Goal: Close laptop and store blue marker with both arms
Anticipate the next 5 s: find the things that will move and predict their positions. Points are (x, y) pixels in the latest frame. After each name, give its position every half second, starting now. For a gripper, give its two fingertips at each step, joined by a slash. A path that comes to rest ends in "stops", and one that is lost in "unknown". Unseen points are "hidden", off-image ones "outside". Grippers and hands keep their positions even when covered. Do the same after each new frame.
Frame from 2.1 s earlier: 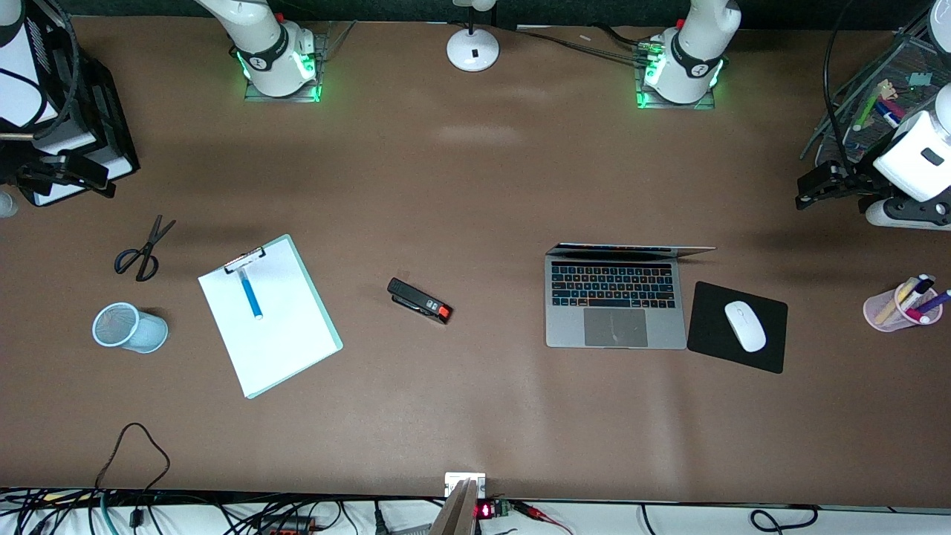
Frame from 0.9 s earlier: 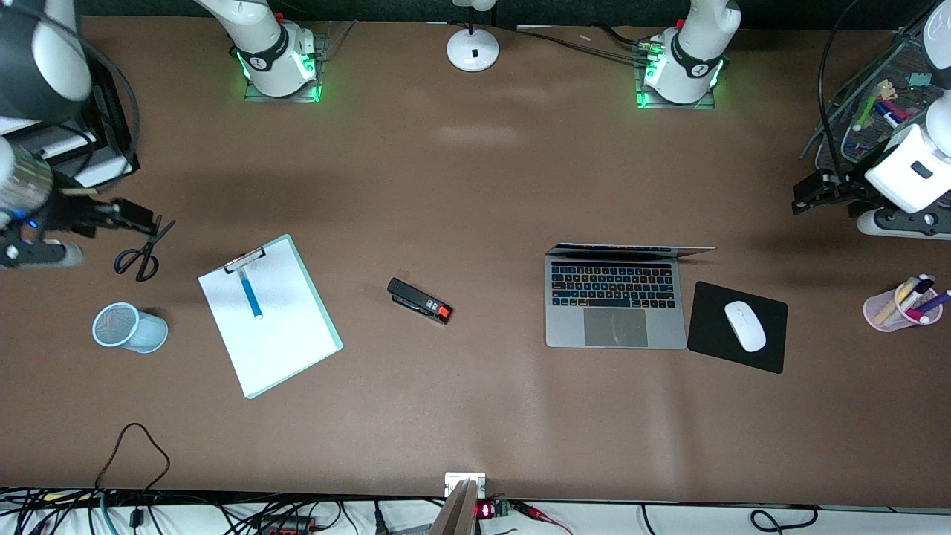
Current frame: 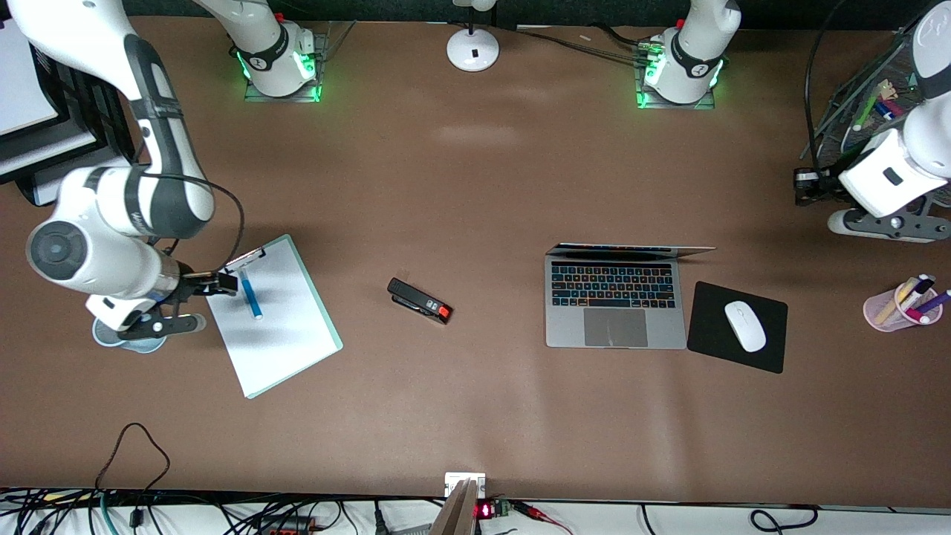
blue marker: (250, 293) (250, 293) (250, 293) (250, 293) (250, 293) (250, 293) (250, 293) (250, 293) (237, 298) (214, 308) (190, 316)
robot's left gripper: (797, 200)/(798, 200) (737, 204)/(738, 204) (680, 229)/(681, 229) (644, 215)/(645, 215) (622, 220)/(623, 220) (632, 252)/(633, 252) (634, 284)/(634, 284) (634, 305)/(634, 305) (626, 310)/(626, 310) (623, 310)/(623, 310) (621, 304)/(621, 304)
robot's right gripper: (186, 299)/(231, 292) (205, 309)/(247, 297) (218, 318)/(256, 304) (230, 316)/(261, 303) (242, 313)/(266, 303) (246, 312)/(265, 304) (248, 311)/(264, 305) (251, 310)/(263, 306) (253, 311)/(261, 308) (234, 331)/(242, 327) (198, 331)/(205, 325)

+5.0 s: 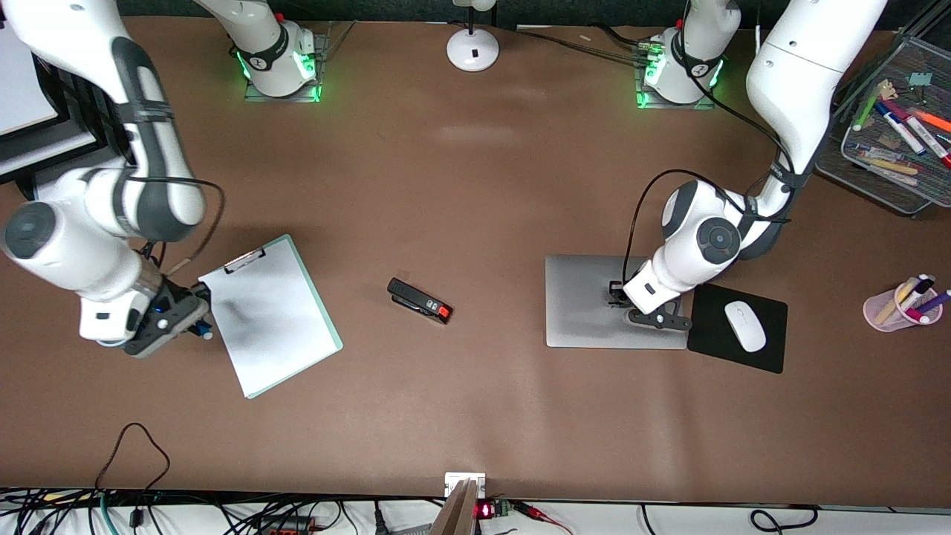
blue marker: (193, 317) (161, 314) (129, 313) (107, 317) (107, 324) stops
robot's left gripper: (621, 305)/(621, 305) (620, 299)/(621, 299) (627, 290)/(628, 291) (674, 288)/(681, 289) (707, 284)/(740, 288) (729, 265)/(780, 271) (770, 250)/(825, 258) (787, 232)/(846, 239) (827, 213)/(890, 216) (831, 207)/(892, 207) (823, 204)/(883, 204)
robot's right gripper: (199, 333)/(207, 327) (174, 323)/(180, 315) (148, 319)/(152, 309) (112, 326)/(117, 317) (115, 332)/(120, 323) (116, 331)/(120, 322) (114, 331)/(118, 322) (115, 331)/(119, 323) (115, 331)/(120, 322) (114, 330)/(119, 321) (129, 333)/(133, 325)

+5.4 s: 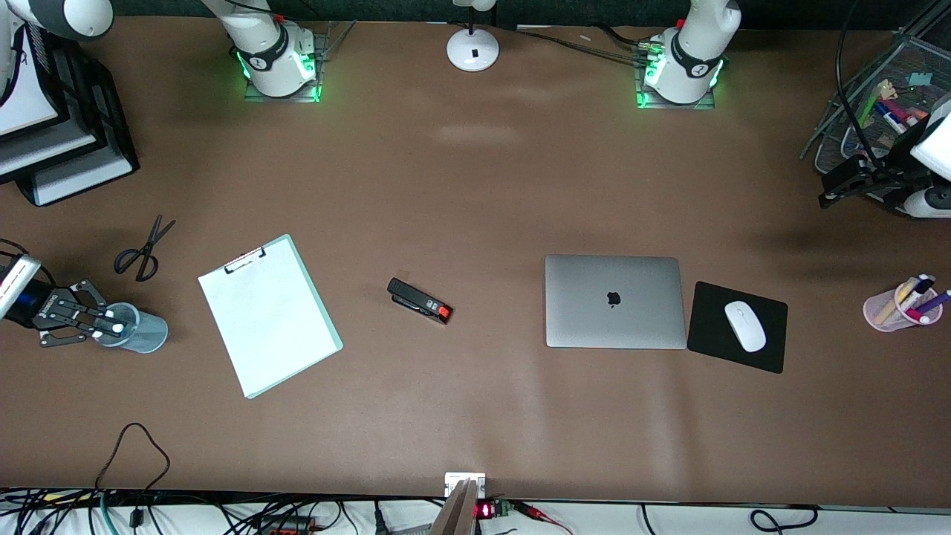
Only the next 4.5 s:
robot's right gripper: (123, 336)/(128, 327) (127, 341)/(132, 333) (122, 343)/(127, 335) (127, 330)/(131, 322) (120, 326)/(127, 312) (87, 332)/(107, 289) (42, 312)/(65, 263) (70, 300)/(98, 250) (122, 282)/(166, 244) (116, 243)/(172, 237)

